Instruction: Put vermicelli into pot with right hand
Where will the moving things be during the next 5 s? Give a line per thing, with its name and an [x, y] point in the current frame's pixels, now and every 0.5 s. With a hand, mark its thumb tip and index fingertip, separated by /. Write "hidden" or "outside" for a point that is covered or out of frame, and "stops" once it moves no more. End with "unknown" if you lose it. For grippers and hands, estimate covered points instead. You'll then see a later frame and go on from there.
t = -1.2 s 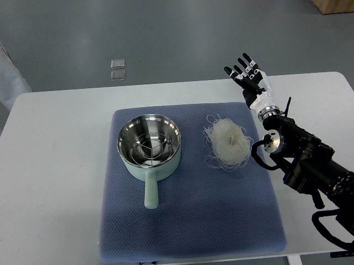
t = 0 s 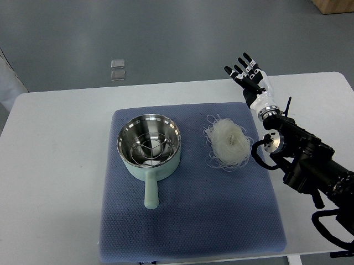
white vermicelli bundle: [229, 142] [229, 142] [229, 142] [229, 142] [229, 142] [229, 142] [229, 143] [229, 144] [228, 146] [228, 147] [225, 135]
white and black robot hand: [226, 68]/[244, 54] [225, 67]/[244, 52] [219, 72]/[232, 50] [212, 80]/[218, 47] [210, 91]/[206, 53] [229, 117]/[203, 91] [243, 137]/[204, 119] [250, 149]/[212, 132] [246, 155]/[208, 139] [240, 154]/[213, 141] [231, 137]/[211, 125]

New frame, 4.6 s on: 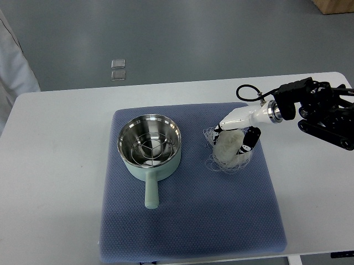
white vermicelli bundle: [228, 147] [225, 133] [211, 115] [174, 92] [142, 136] [148, 141] [152, 145] stops
white and black robot hand: [238, 153]/[215, 141] [229, 133]/[210, 121] [212, 111]/[196, 98] [176, 86]/[157, 72] [144, 128]/[123, 115] [147, 121]/[114, 98] [153, 99]/[120, 68] [177, 29]/[187, 2] [237, 18]/[261, 4] [243, 45]/[266, 30] [244, 56]/[266, 43]

